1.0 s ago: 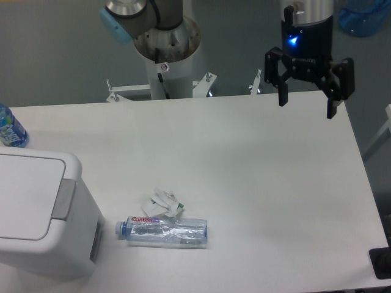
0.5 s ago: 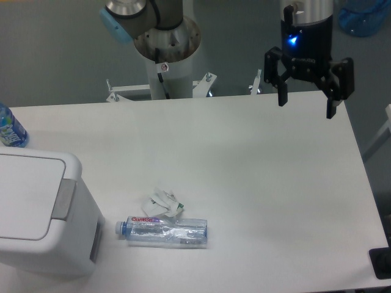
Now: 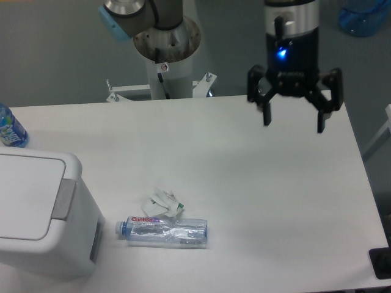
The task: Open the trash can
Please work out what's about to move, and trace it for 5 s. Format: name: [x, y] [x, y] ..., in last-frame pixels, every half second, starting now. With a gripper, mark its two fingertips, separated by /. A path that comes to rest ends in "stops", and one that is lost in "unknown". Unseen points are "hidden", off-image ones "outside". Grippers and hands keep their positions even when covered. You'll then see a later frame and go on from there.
gripper: [319, 134]/[268, 130] [299, 154]/[245, 155] [250, 181]/[196, 182] [193, 202]/[141, 200] [156, 212]/[104, 210] [132, 215]/[81, 213] [125, 216]/[75, 214] [120, 215]/[69, 213] stops

